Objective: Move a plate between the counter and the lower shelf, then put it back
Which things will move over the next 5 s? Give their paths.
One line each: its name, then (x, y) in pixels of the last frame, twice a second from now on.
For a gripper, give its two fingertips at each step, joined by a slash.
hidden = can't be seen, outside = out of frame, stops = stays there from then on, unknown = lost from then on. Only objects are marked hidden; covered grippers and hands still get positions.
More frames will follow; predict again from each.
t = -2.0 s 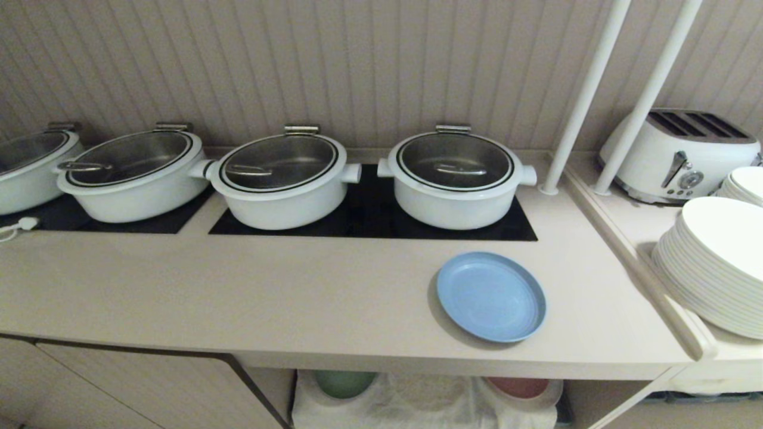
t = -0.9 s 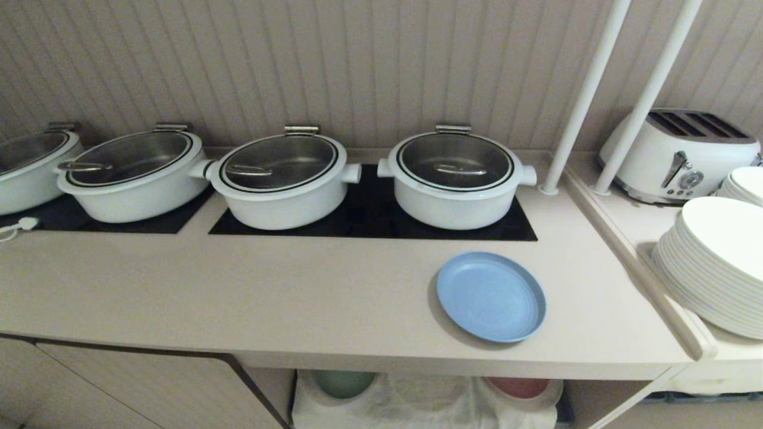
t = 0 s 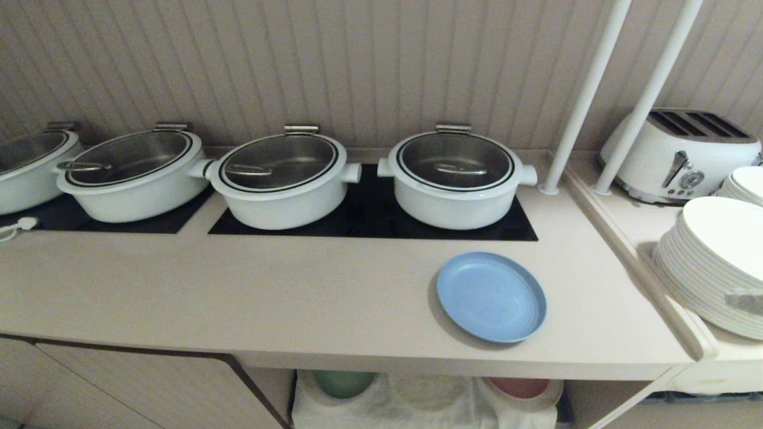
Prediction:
robot's right gripper: (728, 300)/(731, 299) (616, 305)/(618, 305) (566, 300)/(568, 300) (554, 306)/(556, 306) (550, 294)/(552, 294) (534, 289)/(561, 288) (525, 294)/(570, 291) (517, 292)/(566, 291) (512, 296)/(563, 295) (509, 296)/(561, 295) (518, 296)/(553, 296)

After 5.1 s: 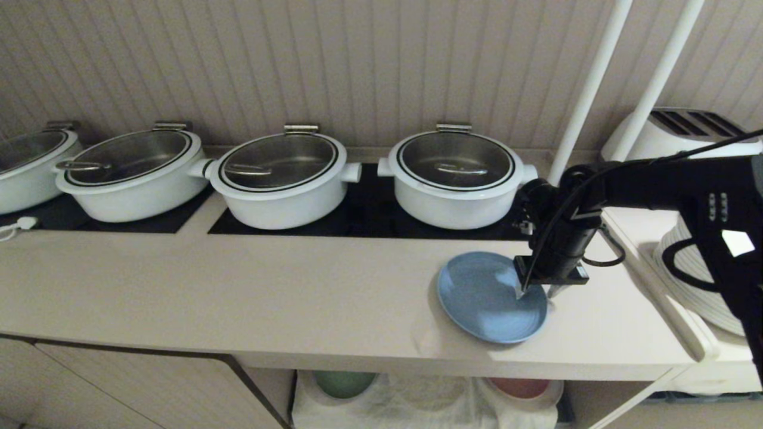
blue plate: (491, 297) (487, 296) (489, 296) (498, 301) (511, 307) (527, 315) (550, 334) (572, 355) (592, 384) (612, 414) (621, 428)
robot's right gripper: (520, 296)/(551, 296) (534, 294)/(538, 294) (538, 292)/(542, 292) (548, 292)/(552, 292) (570, 299)/(573, 299) (584, 307)/(588, 307) (604, 315)/(608, 316) (651, 357)/(655, 358) (699, 418)/(704, 419) outside outside

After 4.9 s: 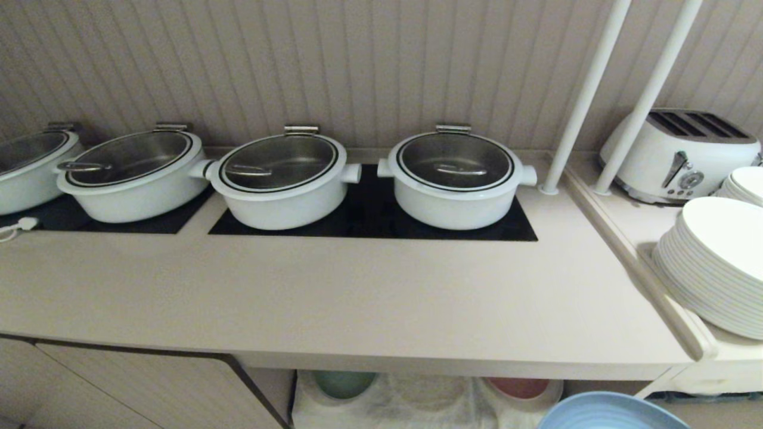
blue plate: (621, 428) (617, 428) (607, 428) stops

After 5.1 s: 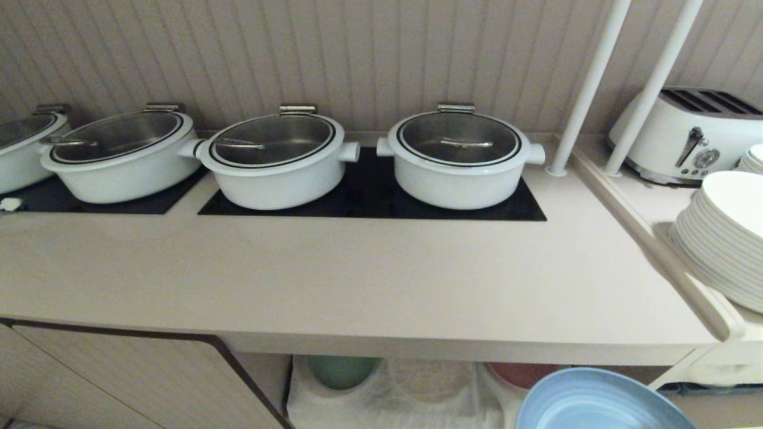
blue plate: (607, 428) (607, 428) (607, 428) (607, 428) (607, 428) (607, 428) (607, 428) (607, 428) (598, 424) (576, 413) (554, 402)
robot's right gripper: outside outside outside outside outside outside outside outside outside outside (641, 428)/outside

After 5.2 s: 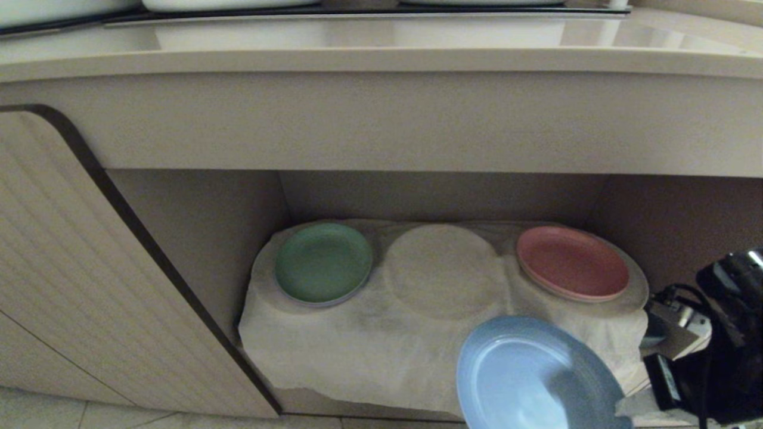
blue plate: (545, 398) (505, 358) (474, 316) (458, 291) (451, 275) (448, 272) stops
robot's right gripper: (619, 412)/(623, 414) (567, 368)/(571, 369) (530, 328)/(533, 330) (510, 306)/(513, 308) (501, 291)/(503, 293) (493, 286)/(495, 288) (490, 285)/(493, 287) (490, 289)/(493, 291) (488, 288)/(491, 289) (488, 289)/(491, 290) (478, 280)/(502, 296)

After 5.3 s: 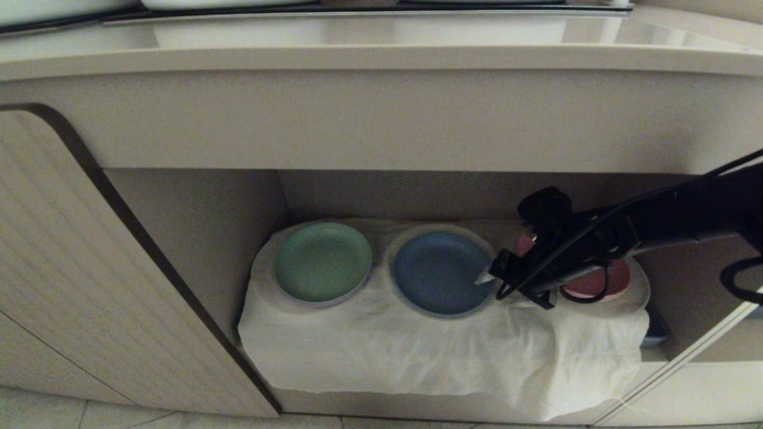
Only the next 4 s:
robot's right gripper: (478, 283)/(511, 304) (482, 288)/(526, 312) (493, 292)/(543, 319) (520, 333)/(580, 357) (567, 389)/(637, 405) outside outside outside outside

